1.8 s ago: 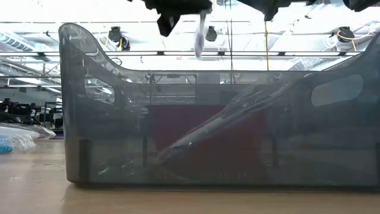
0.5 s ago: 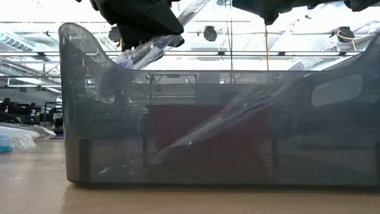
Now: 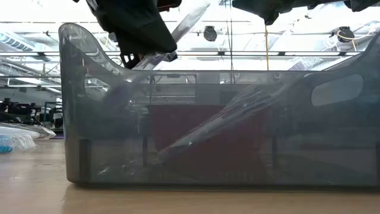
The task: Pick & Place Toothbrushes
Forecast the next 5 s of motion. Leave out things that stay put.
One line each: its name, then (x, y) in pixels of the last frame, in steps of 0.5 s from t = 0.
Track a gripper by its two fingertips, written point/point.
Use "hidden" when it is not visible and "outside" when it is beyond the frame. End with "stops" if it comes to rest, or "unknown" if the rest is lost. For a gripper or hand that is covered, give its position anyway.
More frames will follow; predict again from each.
wrapped purple and white toothbrush: (156, 59) (179, 124) stops
wrapped dark-handled toothbrush: (21, 131) (21, 131) (21, 131) (21, 131) (21, 131) (21, 131) (21, 131) (22, 135) (22, 139) (67, 106) (122, 64)
robot's left gripper: (174, 57)/(174, 50) (180, 65)/(178, 48) (188, 71)/(187, 57) (189, 71)/(188, 58) (171, 72)/(171, 59) (78, 93)/(80, 90) (37, 112)/(42, 112) (22, 129)/(27, 129) (15, 141)/(16, 141) (55, 122)/(55, 122) (134, 51)/(134, 51)
robot's right gripper: outside/(233, 4) outside/(234, 7) (246, 38)/(244, 45) (255, 56)/(253, 62) (256, 56)/(254, 63) (256, 56)/(254, 62) (256, 56)/(254, 62) (256, 57)/(253, 62) (255, 56)/(253, 62) (255, 56)/(253, 61) (252, 49)/(250, 56)

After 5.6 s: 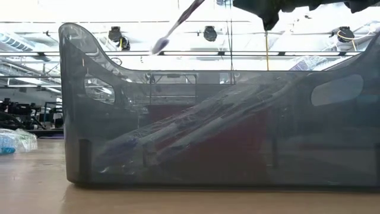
wrapped dark-handled toothbrush: (188, 12) (197, 17) (207, 22) (215, 22) (212, 17) (203, 20) (201, 38) (203, 89) (204, 129) stops
robot's left gripper: outside outside outside outside outside (194, 6)/(196, 4) (191, 10)/(193, 8) stops
robot's right gripper: outside/(234, 2) outside outside outside outside outside outside outside/(229, 11) (262, 9)/(249, 32) (323, 61)/(315, 72) (361, 99)/(356, 104)

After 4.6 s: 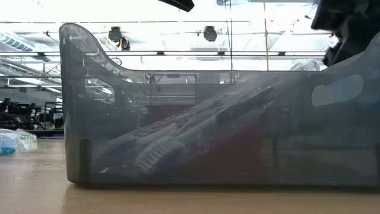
wrapped light green toothbrush: hidden hidden hidden hidden hidden hidden (266, 66) (239, 59) (220, 51) (213, 43) (206, 35)
robot's left gripper: (191, 10)/(194, 8) (192, 10)/(194, 7) (191, 10)/(194, 8) (190, 11)/(193, 9) (186, 16)/(188, 15) (167, 47)/(169, 49) (161, 64)/(163, 66) (162, 68)/(164, 68) (179, 48)/(181, 45) (198, 29)/(200, 24) (205, 21)/(205, 19)
robot's right gripper: (331, 73)/(324, 82) (365, 103)/(360, 106) (375, 111)/(371, 113) outside (379, 128)/(379, 128) (333, 91)/(333, 91) (264, 63)/(264, 63) (234, 62)/(234, 62) (213, 29)/(213, 29) (203, 14)/(203, 14) (202, 14)/(202, 14)

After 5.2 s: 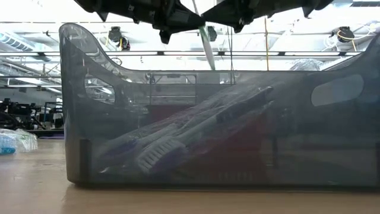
wrapped light green toothbrush: (203, 32) (191, 53) (185, 68) (188, 86) (185, 94) (184, 99) hidden hidden hidden hidden hidden
robot's left gripper: (204, 23)/(204, 22) (194, 50)/(194, 50) (183, 67)/(183, 67) (191, 89)/(192, 89) (187, 95)/(188, 95) (186, 101)/(186, 101) (184, 102)/(189, 99) (163, 91)/(169, 87) (97, 90)/(100, 90) (29, 94)/(29, 98) outside
robot's right gripper: (203, 17)/(203, 17) (210, 32)/(210, 35) (210, 33)/(211, 36) (213, 39)/(213, 42) (214, 42)/(214, 44) (214, 42)/(214, 44) (214, 42)/(214, 45) (216, 45)/(216, 48) stops

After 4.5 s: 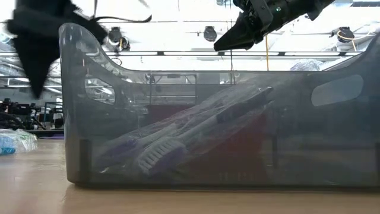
wrapped green and white toothbrush: (13, 137) (9, 139) (6, 139) (4, 137) (3, 136) (5, 120) (77, 62) (115, 45) (153, 28) (184, 15) (187, 21)
robot's left gripper: (29, 94)/(29, 98) outside outside outside outside outside (103, 48)/(103, 48) outside outside outside (192, 4)/(192, 3)
robot's right gripper: (216, 46)/(216, 48) (216, 46)/(216, 48) (216, 45)/(216, 48) (216, 46)/(216, 48) (216, 46)/(216, 48) (216, 46)/(216, 48) (215, 43)/(215, 46) (205, 0)/(204, 6) outside outside outside

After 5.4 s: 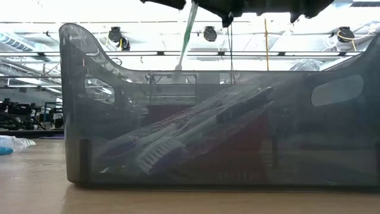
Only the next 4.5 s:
wrapped green and white toothbrush: (188, 36) (200, 56) (193, 75) (183, 89) (180, 95) hidden hidden hidden hidden hidden
robot's left gripper: (183, 6)/(185, 3) (165, 8)/(168, 6) stops
robot's right gripper: outside (211, 18)/(211, 19) (204, 40)/(204, 41) (193, 61)/(193, 61) (191, 65)/(192, 70) (190, 58)/(193, 67) (215, 63)/(215, 69) (290, 85)/(284, 93) (332, 117)/(324, 120) (337, 143)/(329, 141)

